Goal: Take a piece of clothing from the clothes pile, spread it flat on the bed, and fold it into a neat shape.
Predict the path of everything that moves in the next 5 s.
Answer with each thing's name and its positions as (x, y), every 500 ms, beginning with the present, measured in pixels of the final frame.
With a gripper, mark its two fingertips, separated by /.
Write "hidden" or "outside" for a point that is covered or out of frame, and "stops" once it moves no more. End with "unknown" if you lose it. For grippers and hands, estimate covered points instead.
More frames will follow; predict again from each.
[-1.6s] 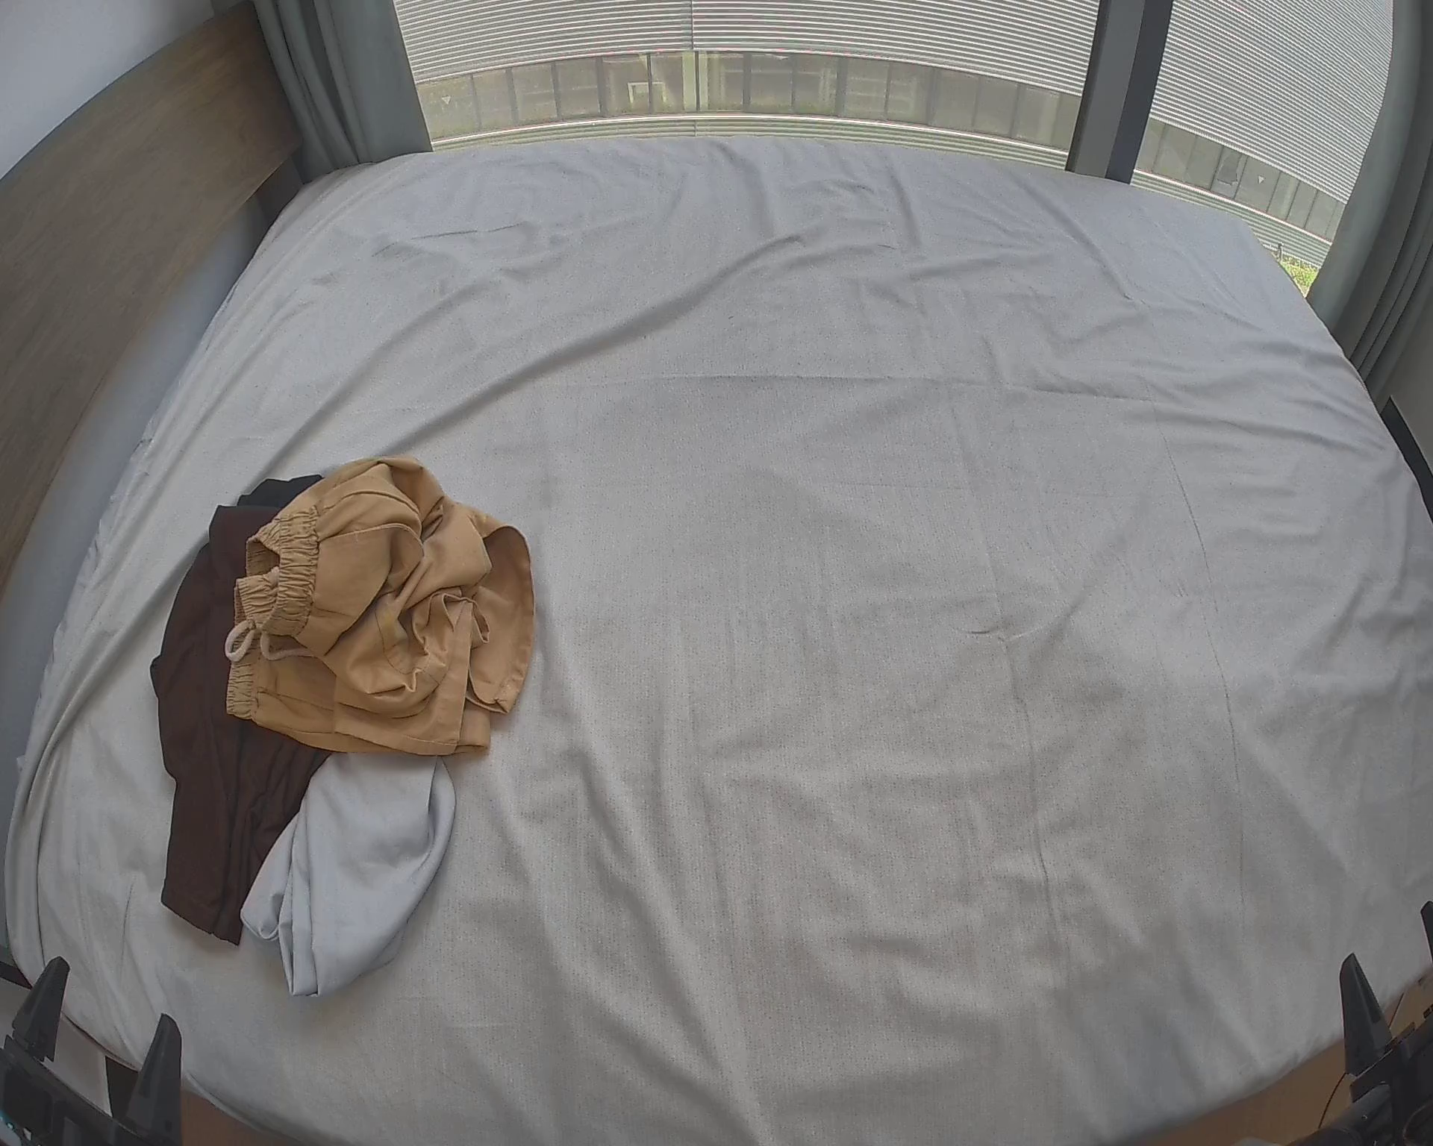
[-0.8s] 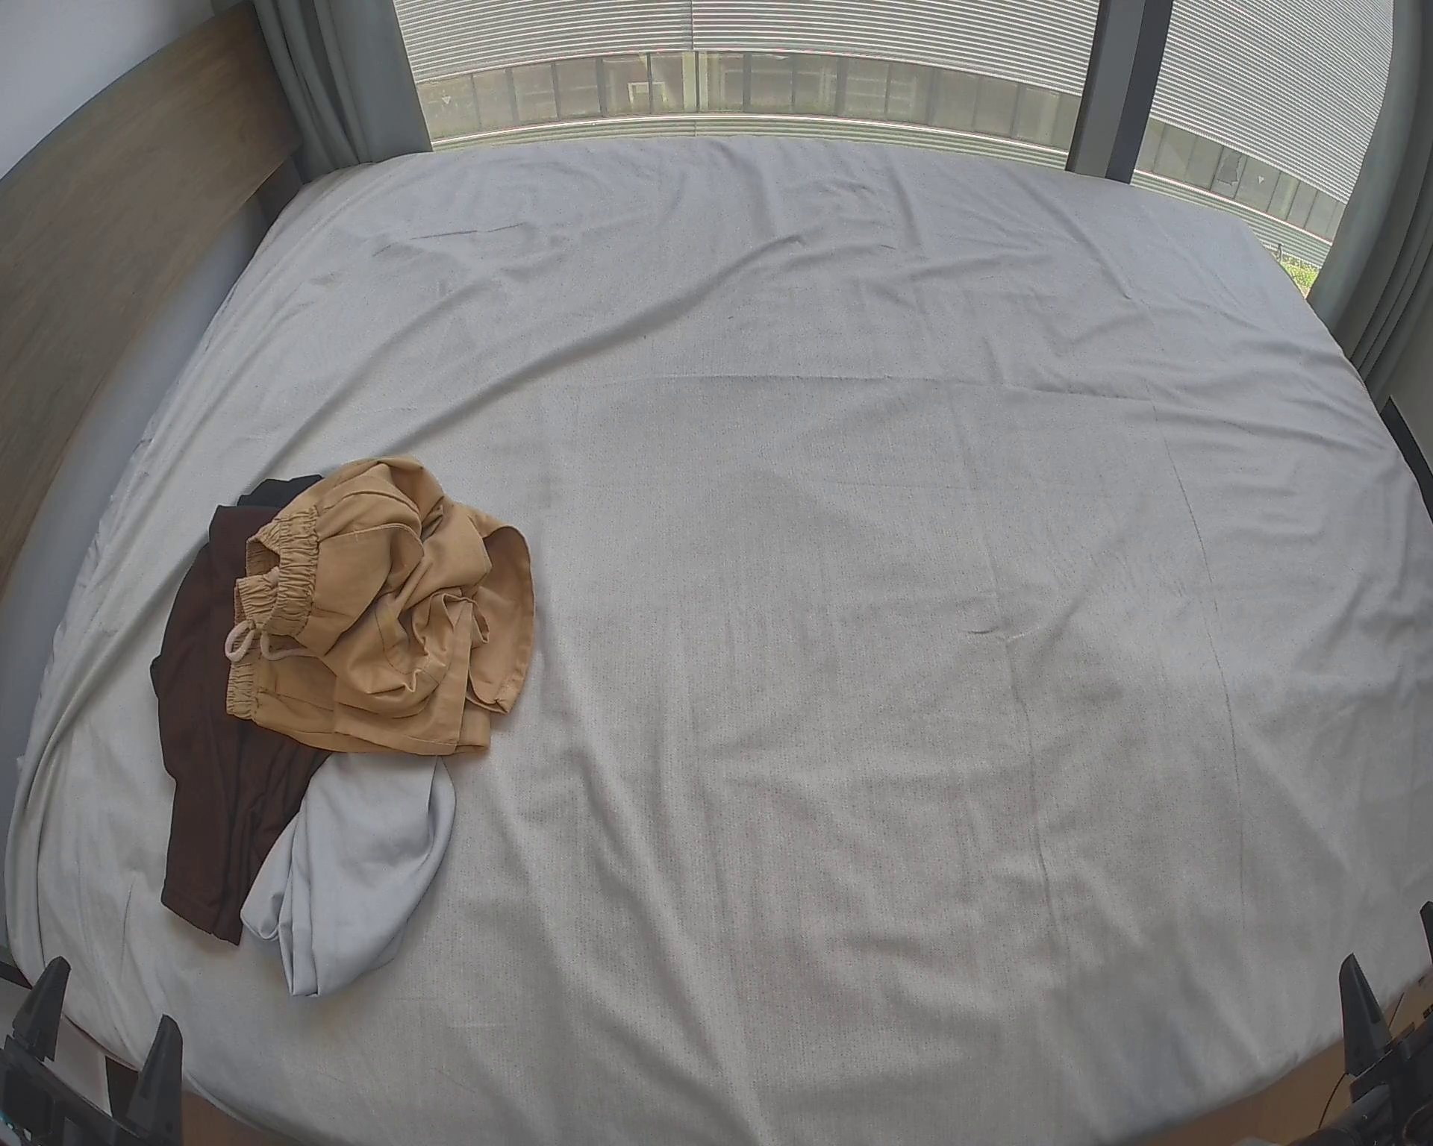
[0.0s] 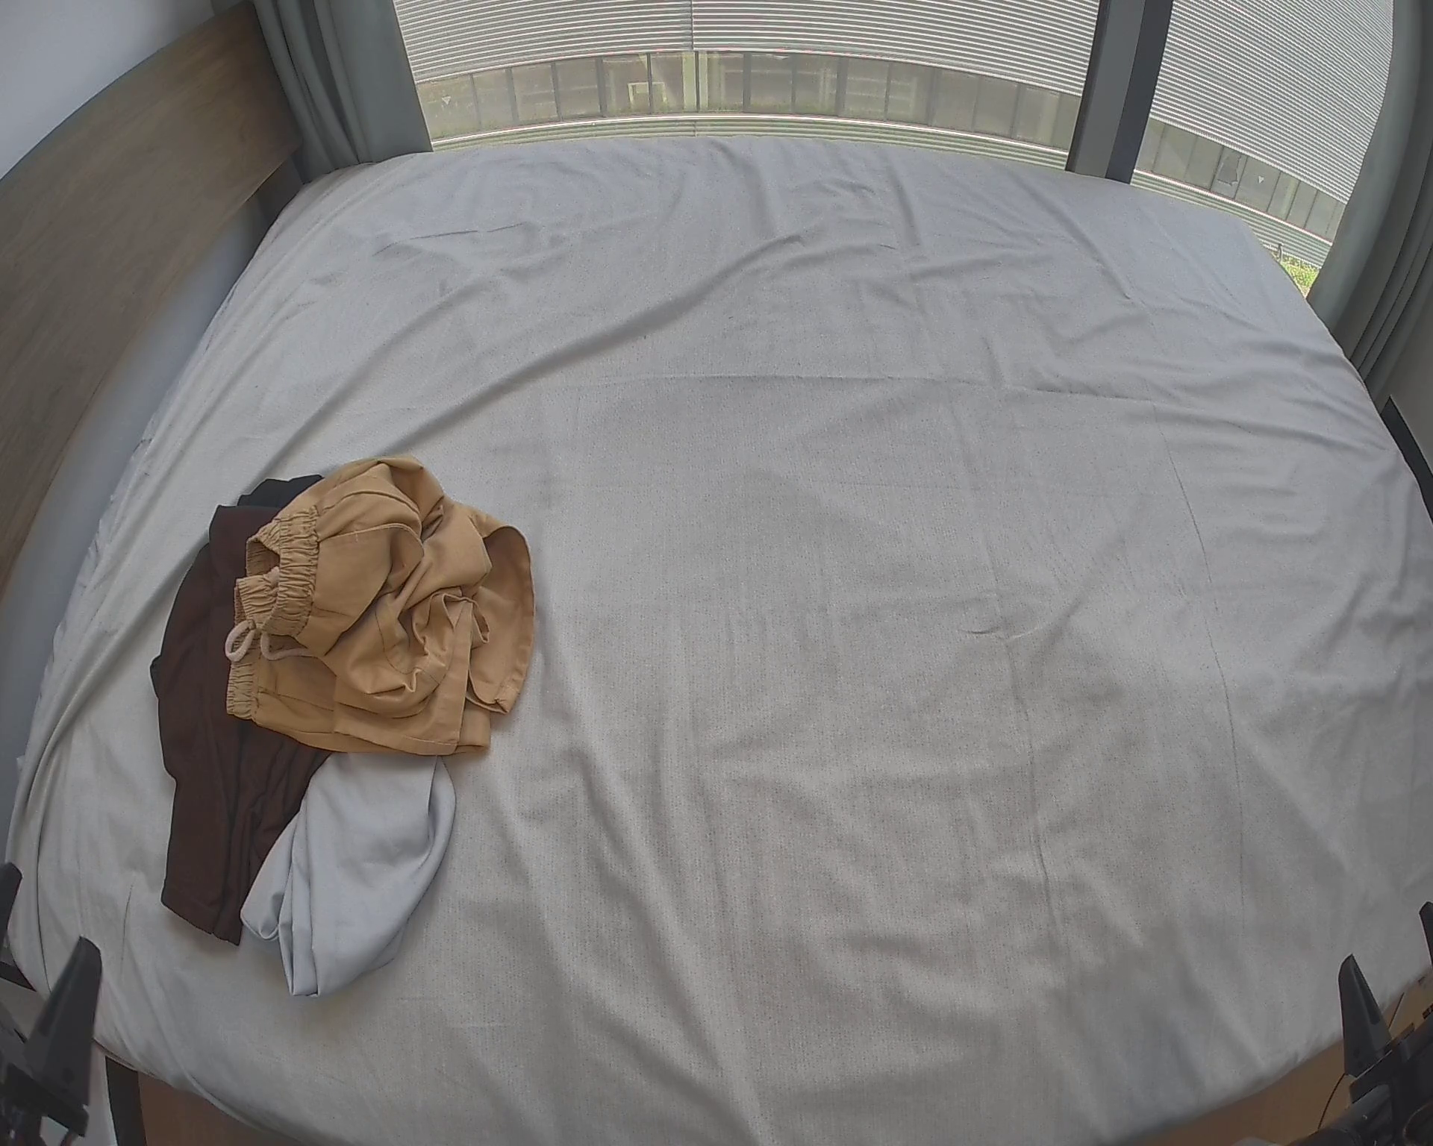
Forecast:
robot's left gripper: (15, 865)/(86, 941) outside/(35, 651) (126, 480)/(193, 445) (183, 500)/(253, 444) (212, 555)/(275, 495) (232, 564)/(294, 510) (257, 565)/(318, 515) (279, 542)/(341, 491) (311, 538)/(374, 489) (344, 520)/(355, 511) (368, 479)/(371, 475)

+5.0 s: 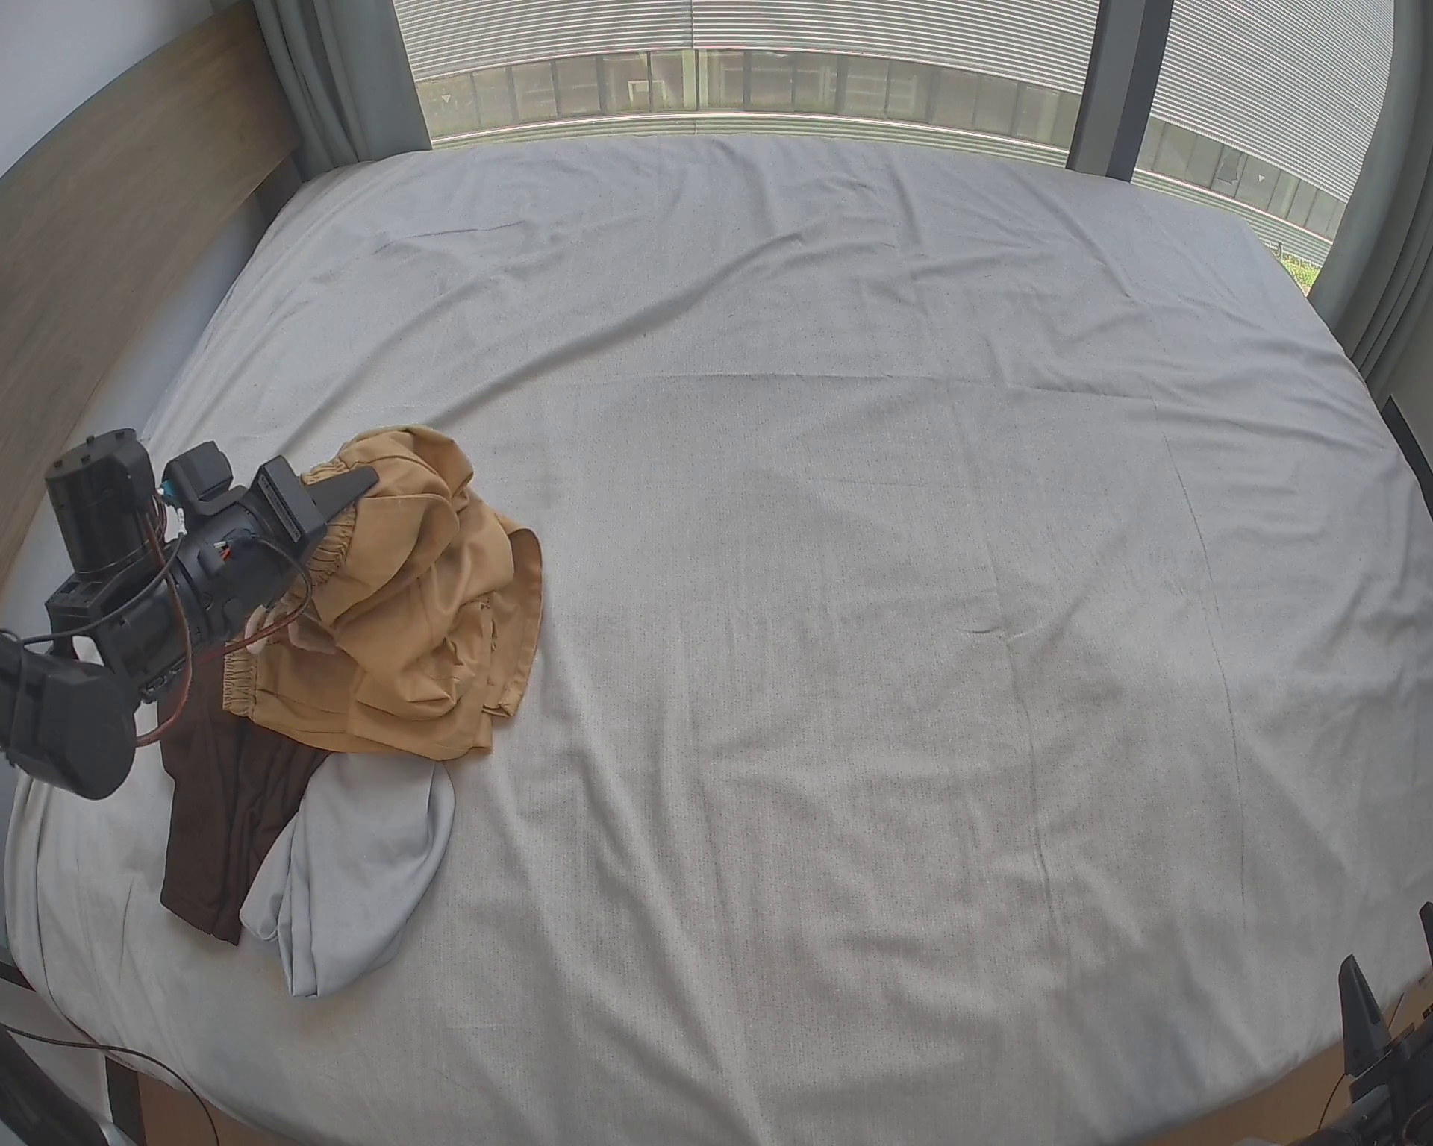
tan drawstring shorts: (396, 604) (421, 604) (448, 607) (486, 610) (539, 597) (650, 556) (719, 562) (717, 569) (713, 570) stops
robot's left gripper: (368, 479)/(371, 475) (362, 459)/(364, 455) (413, 467)/(416, 463) (475, 479)/(479, 478) (577, 372)/(581, 369) (660, 197)/(663, 189) (701, 217)/(706, 210) (701, 164)/(705, 157) (664, 234)/(667, 228) stops

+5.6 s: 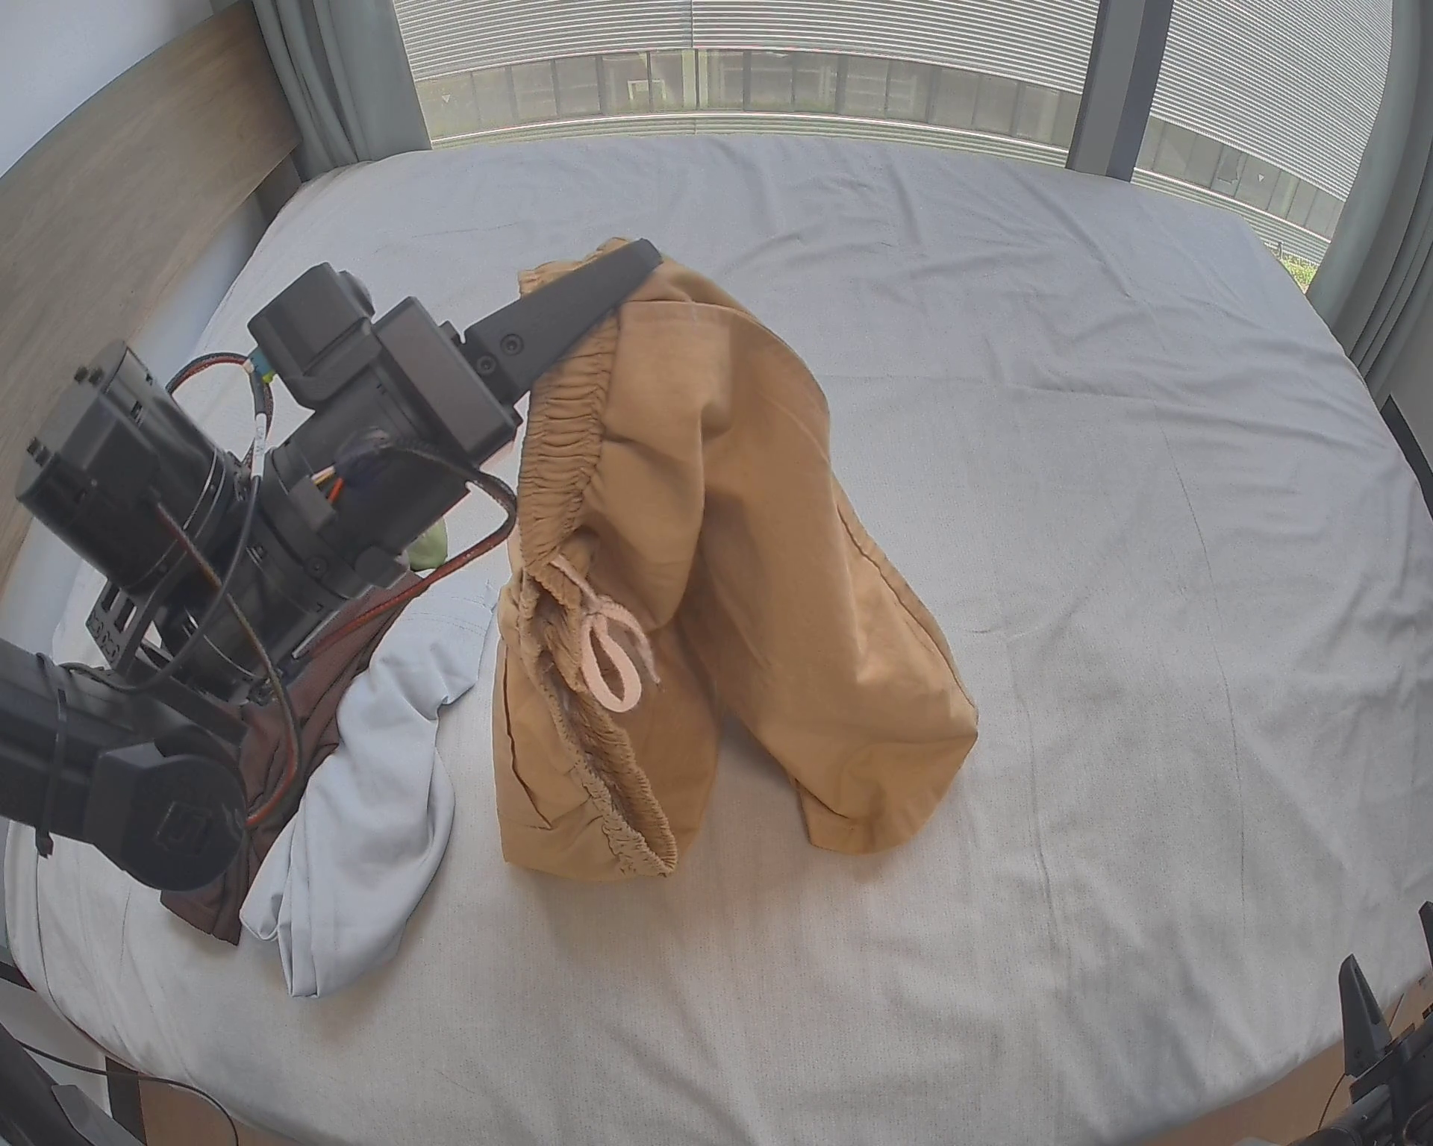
tan drawstring shorts: (705, 584) (674, 611) (672, 611) (665, 615) (655, 624) (649, 627) (644, 628) (643, 629) (644, 628) (661, 639) (687, 666)
robot's left gripper: (642, 253)/(646, 248) (606, 306)/(609, 301) (601, 301)/(604, 297) (588, 307)/(591, 303) (568, 328)/(571, 325) (548, 338)/(551, 334) (539, 350)/(542, 347) (537, 348)/(539, 345) (537, 348)/(540, 345) (532, 365)/(535, 362) (552, 485)/(555, 482)
robot's right gripper: (1355, 951)/(1428, 902) (1355, 952)/(1428, 901) outside (1356, 588)/(1351, 610) (1109, 578)/(1143, 618) (1007, 663)/(1055, 703) (953, 690)/(995, 745) (903, 706)/(939, 774) (890, 695)/(913, 752) (933, 702)/(934, 705) (995, 647)/(996, 651)

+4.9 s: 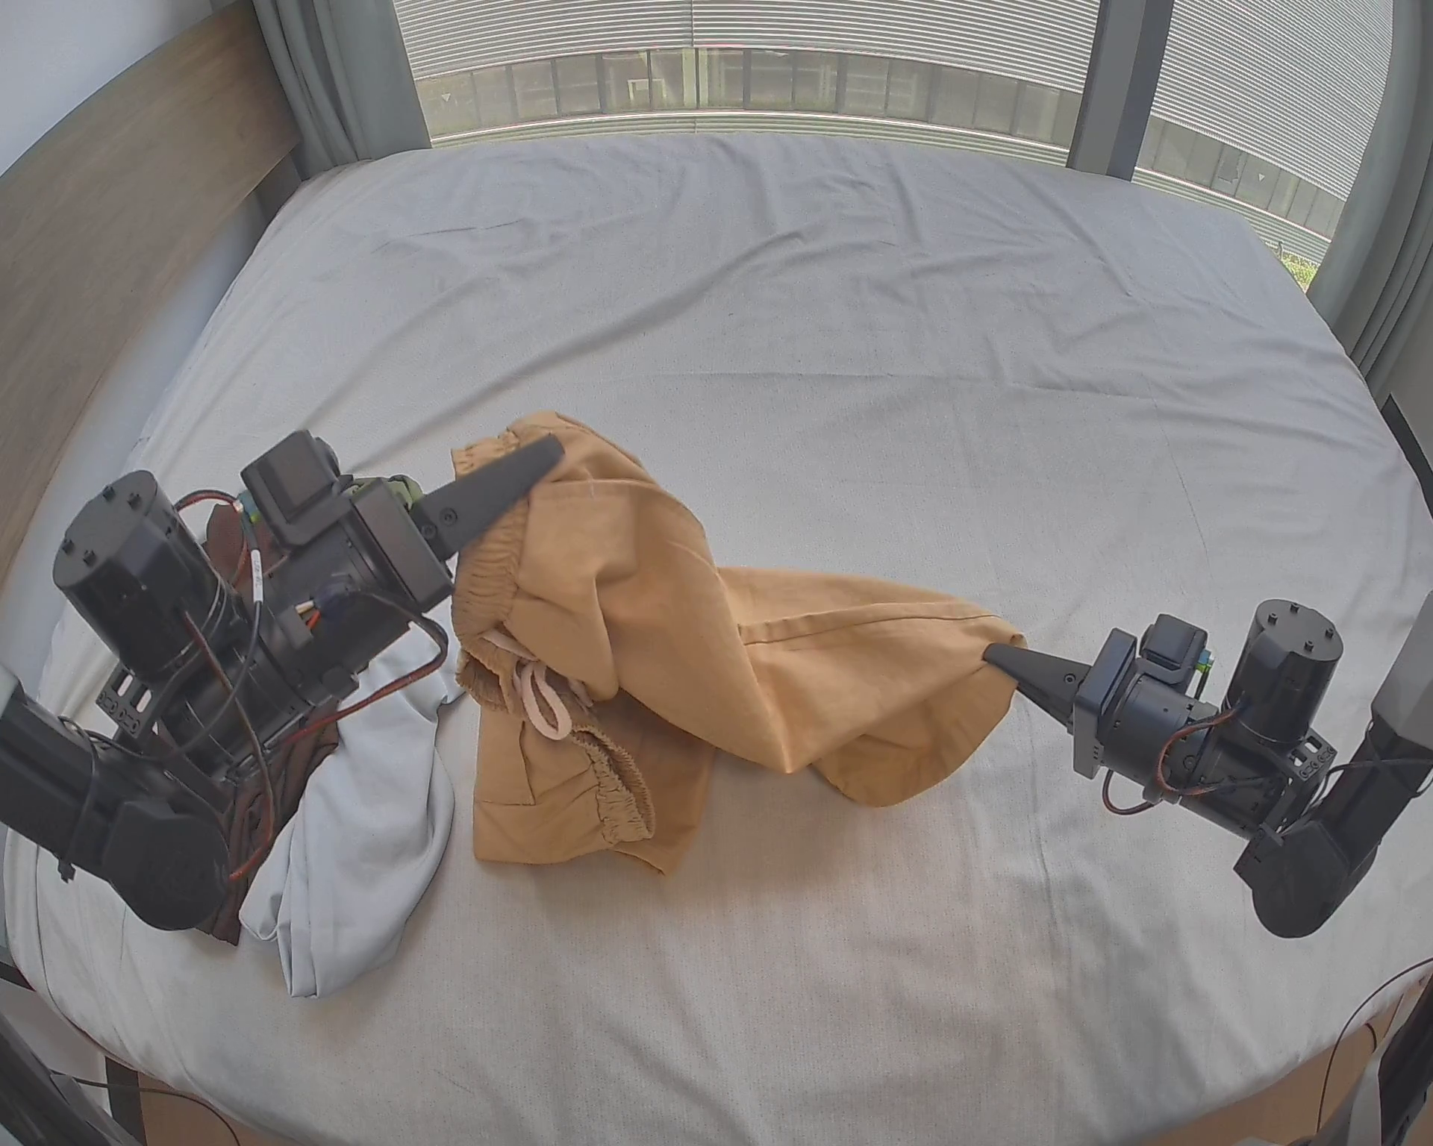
tan drawstring shorts: (683, 656) (691, 687) (678, 692) (678, 690) (681, 688) (684, 687) (684, 686) (685, 685) (686, 682) (691, 668) (701, 623)
robot's left gripper: (549, 446)/(552, 444) (511, 507)/(514, 505) (500, 500)/(503, 498) (503, 497)/(505, 495) (512, 496)/(515, 494) (507, 494)/(510, 492) (510, 494)/(513, 493) (510, 494)/(513, 492) (509, 495)/(512, 493) (514, 480)/(516, 478) (513, 403)/(516, 401)
robot's right gripper: (991, 646)/(992, 649) (969, 715)/(970, 718) (945, 760)/(967, 783) (939, 729)/(975, 771) (915, 691)/(949, 732) (941, 652)/(965, 698) (926, 637)/(950, 684) (902, 625)/(930, 671) (921, 641)/(926, 648) (935, 626)/(936, 628) (988, 567)/(989, 569)

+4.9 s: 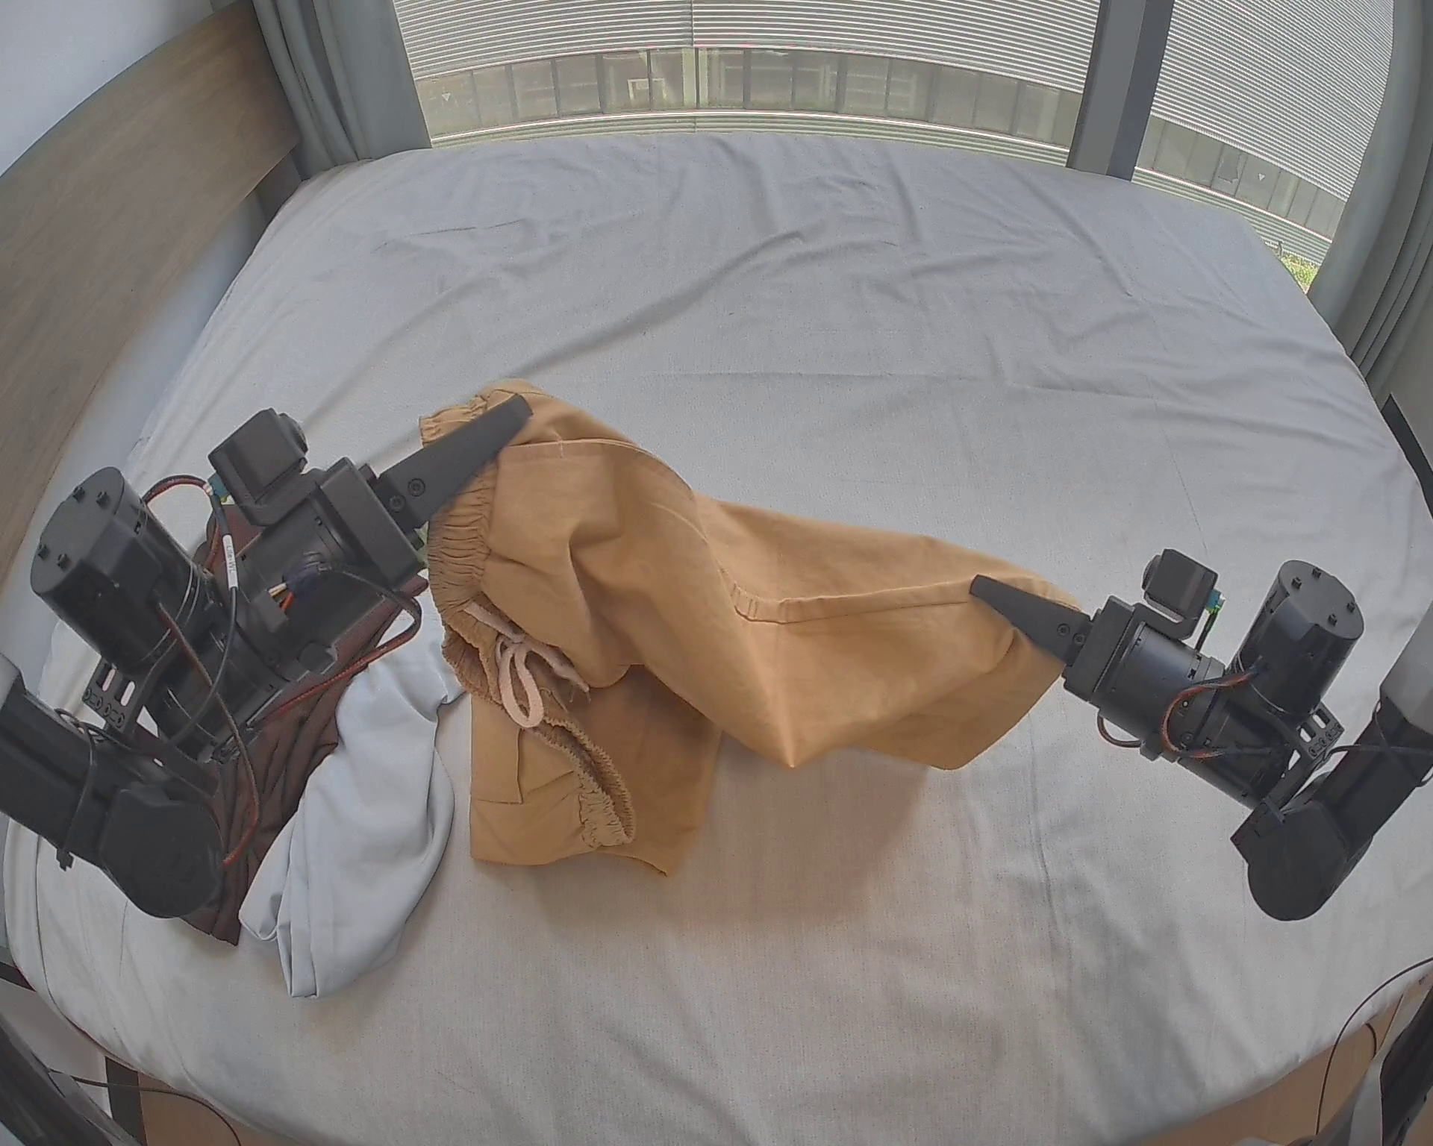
tan drawstring shorts: (696, 627) (720, 608) (735, 588) (746, 569) (761, 547) (764, 544) (757, 555) (731, 561) (718, 551) stops
robot's left gripper: (517, 408)/(519, 406) (501, 402)/(504, 401) (469, 393)/(472, 392) (436, 402)/(439, 402) (430, 404)/(433, 403) (417, 392)/(420, 391) (414, 390)/(417, 390) (384, 392)/(387, 391) (377, 380)/(380, 378) (407, 376)/(410, 375) (442, 374)/(446, 373)
robot's right gripper: (980, 577)/(981, 578) (1038, 492)/(1039, 493) (1102, 416)/(1102, 418) (1156, 372)/(1156, 374) (1189, 355)/(1189, 357) (1204, 358)/(1204, 360) (1178, 404)/(1178, 406) (1134, 422)/(1134, 424) (1095, 387)/(1096, 388) (1062, 381)/(1064, 382) (1038, 394)/(1040, 395)

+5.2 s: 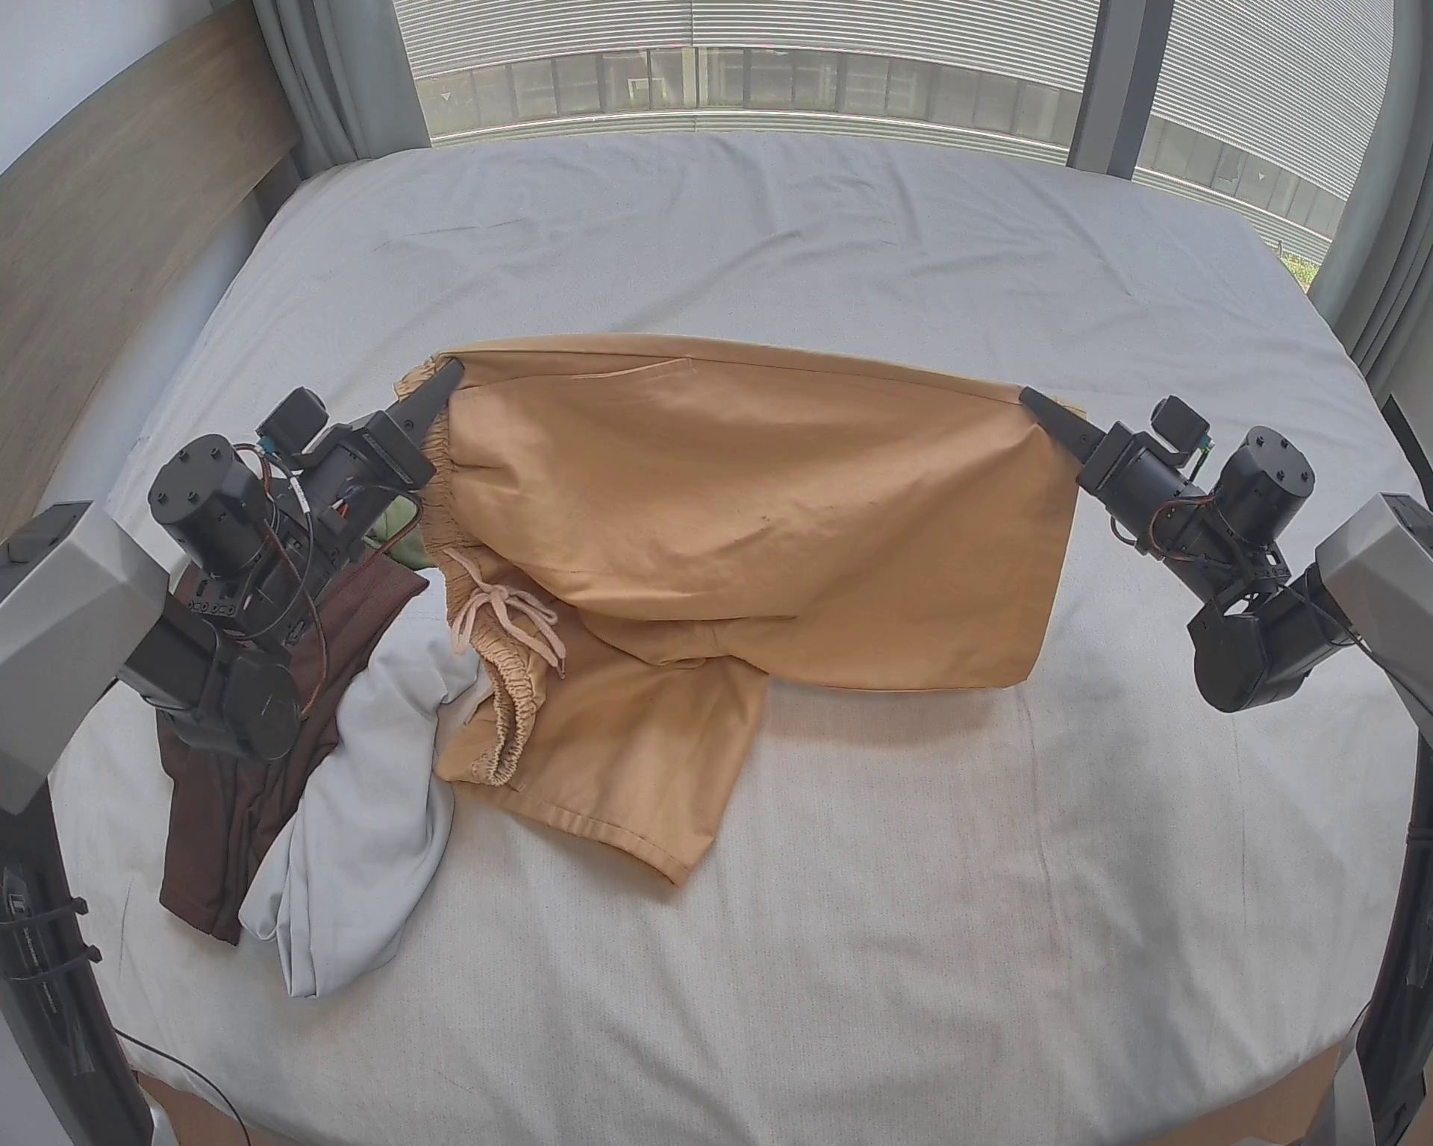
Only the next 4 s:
tan drawstring shorts: (714, 557) (711, 561) (700, 574) (672, 608) (671, 615) (670, 622) stops
robot's left gripper: (448, 369)/(452, 367) (455, 375)/(459, 373) (439, 392)/(487, 374) (437, 403)/(496, 380) (403, 435)/(460, 410) (378, 471)/(433, 447) (381, 556)/(431, 559) (388, 583)/(444, 598) (392, 588)/(448, 604)
robot's right gripper: (1030, 389)/(1032, 390) (1015, 387)/(1017, 388) (998, 376)/(1019, 393) (986, 416)/(1026, 436) (944, 498)/(990, 501) (896, 565)/(949, 561) (791, 682)/(852, 665) (736, 742)/(803, 721) (705, 771)/(771, 752)

